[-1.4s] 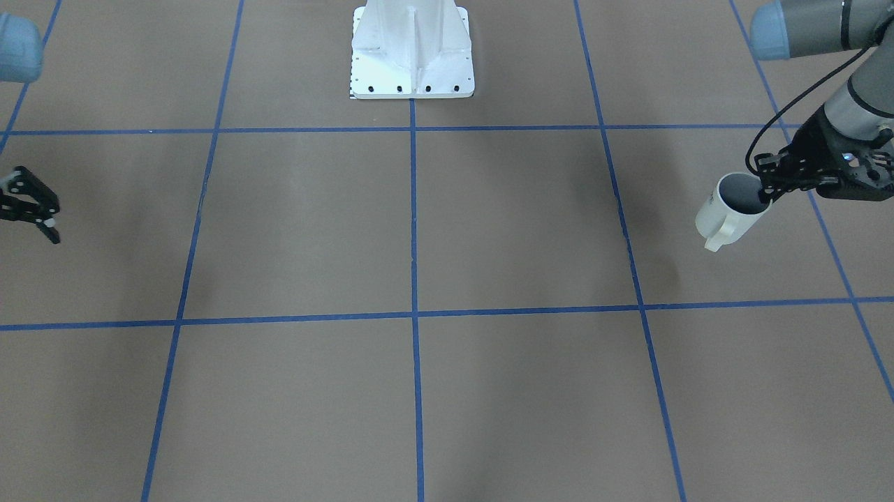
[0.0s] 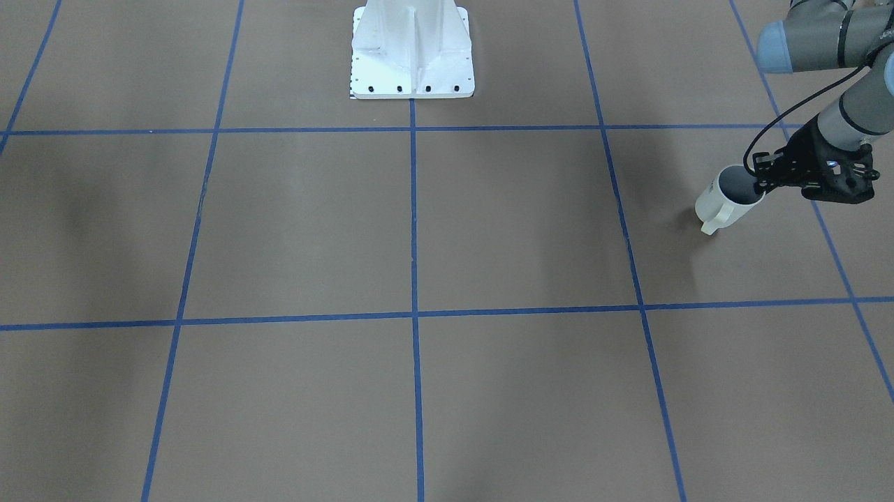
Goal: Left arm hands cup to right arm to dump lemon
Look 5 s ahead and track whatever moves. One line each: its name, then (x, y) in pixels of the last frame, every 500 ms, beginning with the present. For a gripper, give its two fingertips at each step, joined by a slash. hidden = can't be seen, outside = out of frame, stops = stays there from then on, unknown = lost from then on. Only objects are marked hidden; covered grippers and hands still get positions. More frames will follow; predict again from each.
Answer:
robot's left gripper: (757, 190)/(755, 190) (757, 190)/(751, 189) (765, 190)/(741, 187) (779, 175)/(736, 167) (805, 171)/(755, 163) (827, 170)/(773, 163) (882, 162)/(826, 156) outside/(860, 151) outside/(862, 148) stops

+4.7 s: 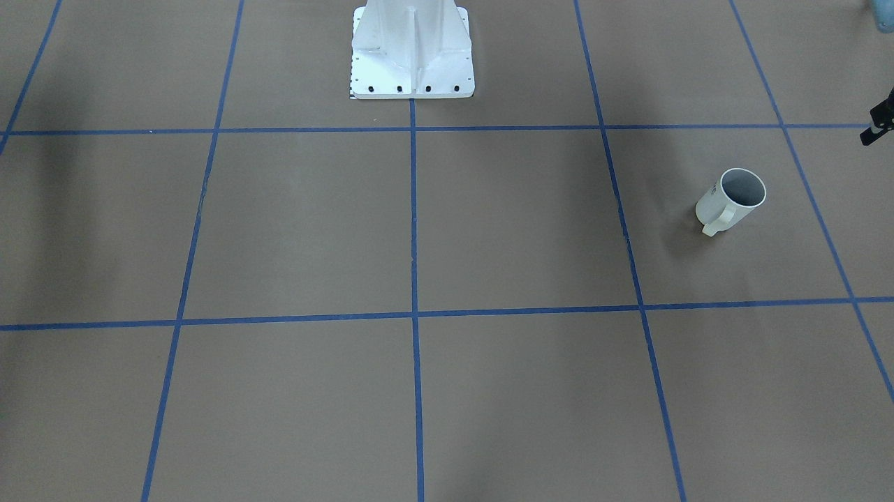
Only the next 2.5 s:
robot's left gripper: outside/(864, 142) outside/(864, 140) outside/(863, 139) outside/(863, 139) outside/(882, 140) outside

